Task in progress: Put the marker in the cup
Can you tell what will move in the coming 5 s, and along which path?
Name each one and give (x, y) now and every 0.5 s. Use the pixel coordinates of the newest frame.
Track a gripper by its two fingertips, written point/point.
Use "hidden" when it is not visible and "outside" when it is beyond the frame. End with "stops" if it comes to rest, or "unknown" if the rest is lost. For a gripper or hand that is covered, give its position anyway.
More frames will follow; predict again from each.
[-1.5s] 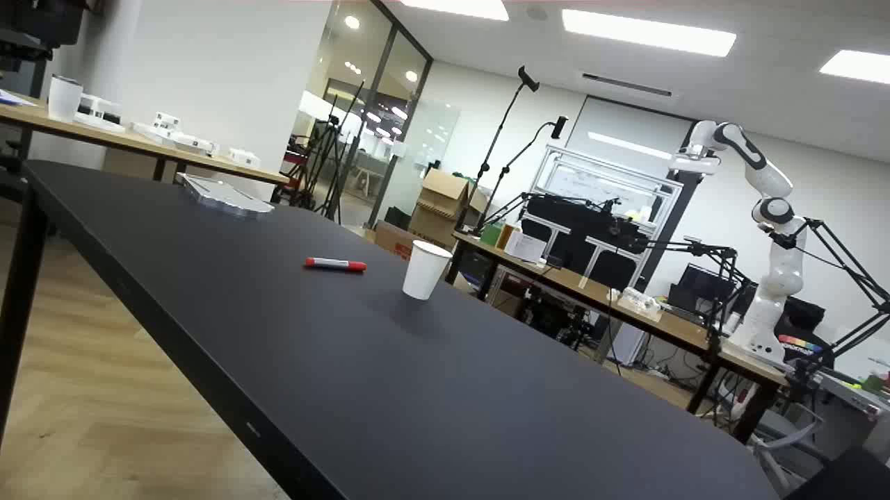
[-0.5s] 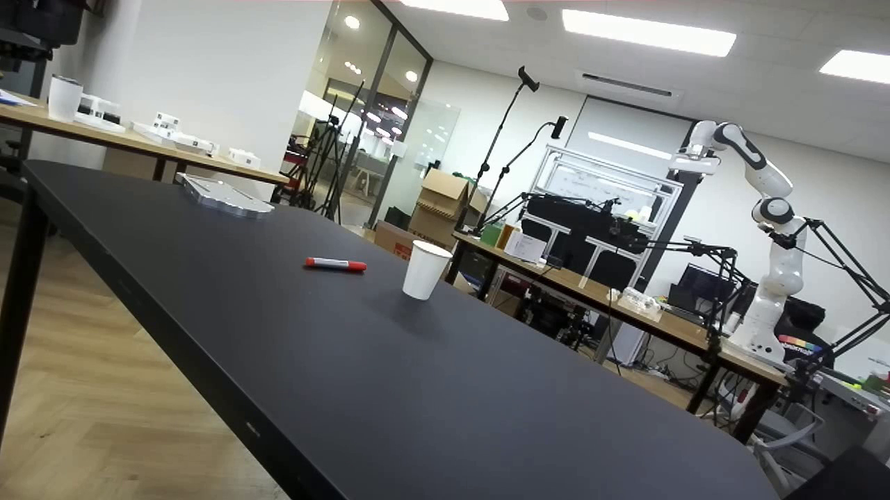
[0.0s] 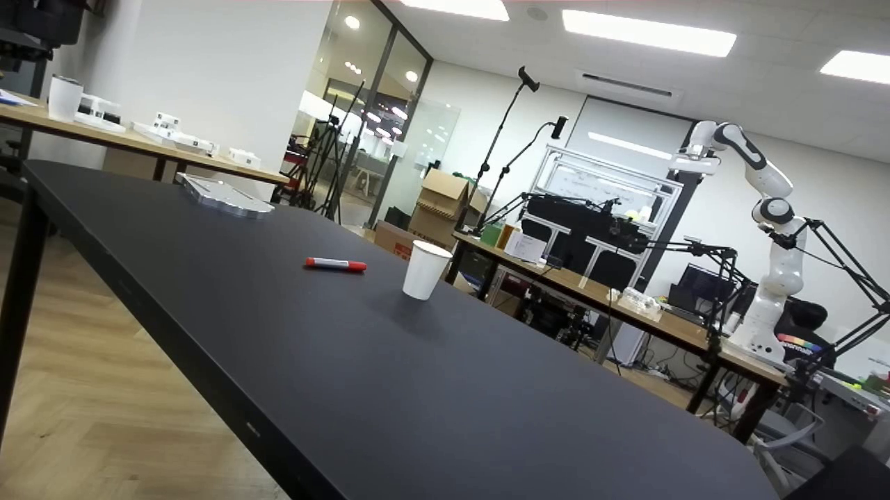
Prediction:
red marker: (335, 264) (335, 264) (335, 264) (335, 264) (335, 264) (335, 264) (335, 264) (336, 264) (338, 266) (340, 265) (353, 248)
gripper: outside (428, 76)/(387, 72) (409, 141)/(377, 131) (398, 151)/(368, 140) (398, 151)/(369, 140) (376, 209)/(351, 192) (339, 251)/(320, 229) (332, 267)/(314, 246) (330, 276)/(319, 263) (319, 267)/(316, 263) (336, 245)/(334, 242)

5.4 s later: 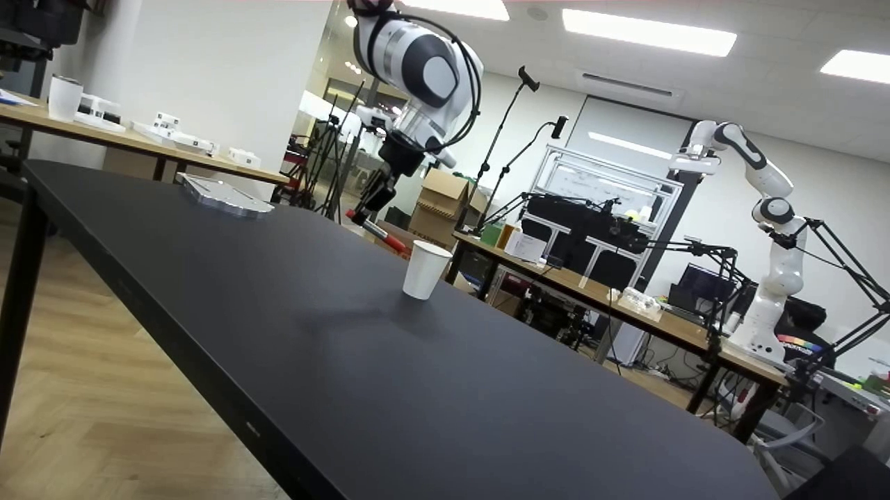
red marker: (377, 231) (372, 208) (380, 201) (423, 199) (439, 203) (439, 201) (439, 202) (439, 203) (433, 210) (425, 222) (423, 228)
gripper: (357, 223)/(356, 219) (357, 195)/(358, 192) (367, 186)/(370, 184) (410, 182)/(413, 180) (428, 189)/(431, 186) (429, 187)/(433, 185) (429, 186)/(433, 184) (429, 185)/(433, 184) (422, 192)/(426, 190) (413, 204)/(416, 202) (412, 210)/(416, 208)

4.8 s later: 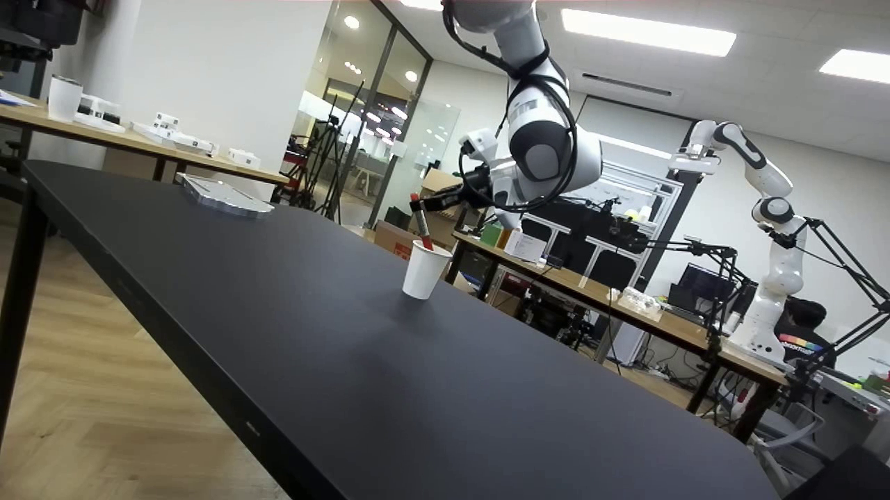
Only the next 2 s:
red marker: (423, 226) (424, 231) (425, 235) (424, 240) (426, 259)

